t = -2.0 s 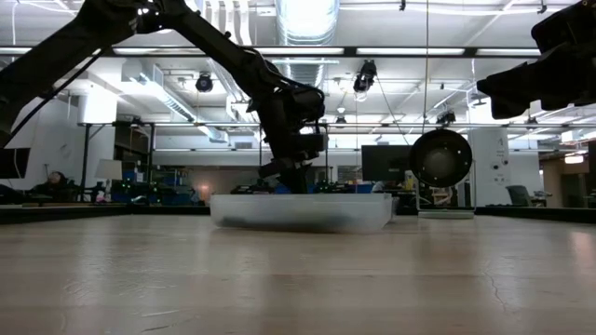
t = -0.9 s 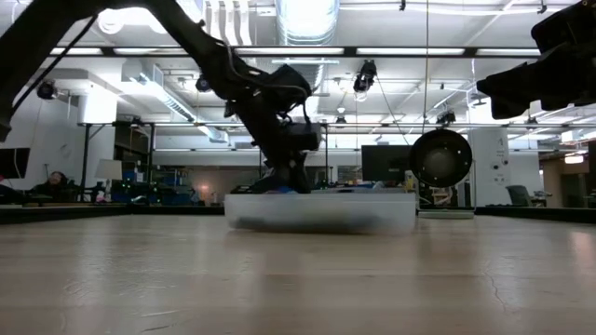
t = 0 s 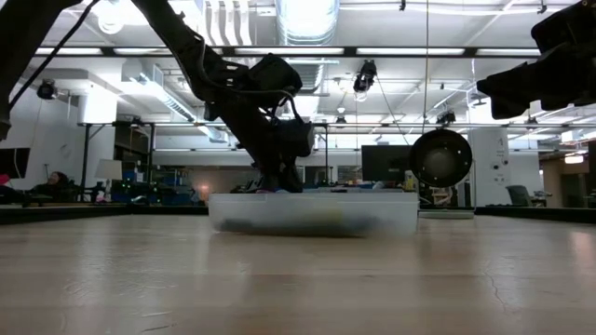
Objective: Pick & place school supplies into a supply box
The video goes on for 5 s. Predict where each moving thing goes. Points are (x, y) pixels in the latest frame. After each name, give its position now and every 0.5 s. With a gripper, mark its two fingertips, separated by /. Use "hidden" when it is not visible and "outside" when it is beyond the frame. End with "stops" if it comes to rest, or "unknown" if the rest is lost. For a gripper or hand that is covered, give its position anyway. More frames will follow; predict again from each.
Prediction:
translucent plastic supply box with hinged lid: (314, 212) (311, 210) (309, 207) (308, 203) (306, 199) (303, 195) (301, 192) (299, 190) (298, 187) (301, 183) (300, 175)
robot's left gripper: (300, 191)/(300, 191) (303, 183)/(303, 183) (302, 174)/(302, 174) (300, 162)/(300, 162) (293, 153)/(293, 153) (289, 142)/(289, 142) (282, 138)/(282, 138) (274, 134)/(274, 134) (272, 128)/(272, 128) (275, 120)/(275, 120) (273, 104)/(273, 104)

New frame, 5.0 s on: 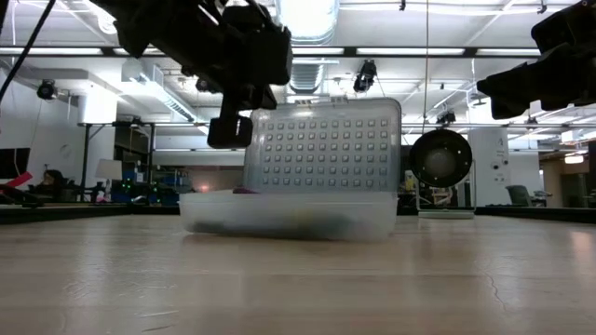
translucent plastic supply box with hinged lid: (300, 175) (302, 172) (296, 171) (295, 171) (297, 169) (302, 166) (305, 164) (313, 164) (323, 165) stops
robot's left gripper: (273, 104)/(273, 104) (269, 99)/(269, 99) (258, 93)/(258, 93) (256, 89)/(256, 89) (248, 88)/(248, 88) (239, 81)/(239, 81) (234, 79)/(234, 79) (239, 87)/(239, 87) (241, 93)/(241, 93) (242, 102)/(242, 104) (244, 96)/(241, 111)

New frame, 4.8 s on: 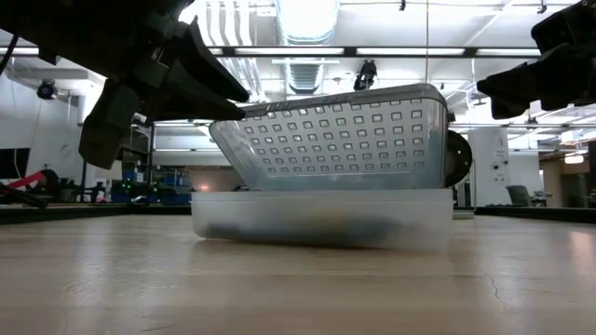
translucent plastic supply box with hinged lid: (325, 168) (325, 169) (325, 170) (324, 187) (323, 200) stops
robot's left gripper: (244, 97)/(241, 110) (244, 96)/(241, 112) (243, 98)/(240, 113) (224, 100)/(221, 114) (220, 120)/(212, 131) (250, 101)/(245, 111) (262, 99)/(259, 109) (259, 106)/(255, 117) (274, 111)/(272, 122) (287, 129)/(283, 137) (281, 142)/(276, 151)

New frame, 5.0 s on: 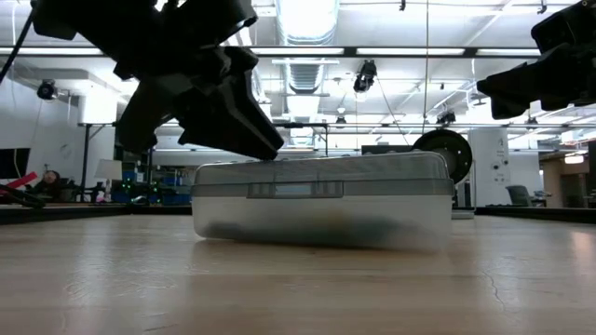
translucent plastic supply box with hinged lid: (323, 200) (329, 201) (347, 203) (351, 204) (346, 202) (317, 202) (310, 202) stops
robot's left gripper: (281, 142)/(276, 151) (277, 150)/(272, 158) (293, 167)/(288, 176) (293, 169)/(288, 178) (293, 172)/(292, 178) (264, 166)/(268, 170) (257, 157)/(262, 160) (256, 149)/(260, 151) (226, 146)/(228, 147) (194, 121)/(193, 118) (173, 77)/(165, 70)

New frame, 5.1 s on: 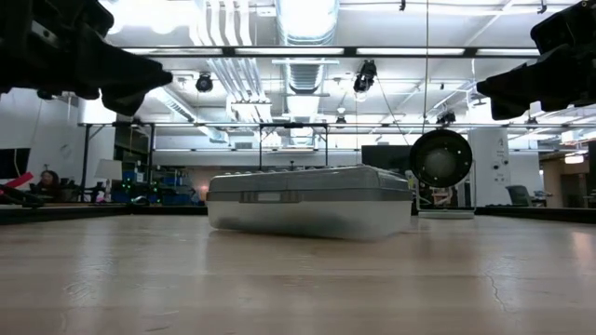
robot's left gripper: (171, 72)/(163, 65) (152, 52)/(142, 43) (122, 54)/(103, 45) (112, 65)/(91, 58) (112, 76)/(91, 69) (112, 96)/(90, 90) (110, 119)/(88, 115) (119, 69)/(97, 62) outside outside outside

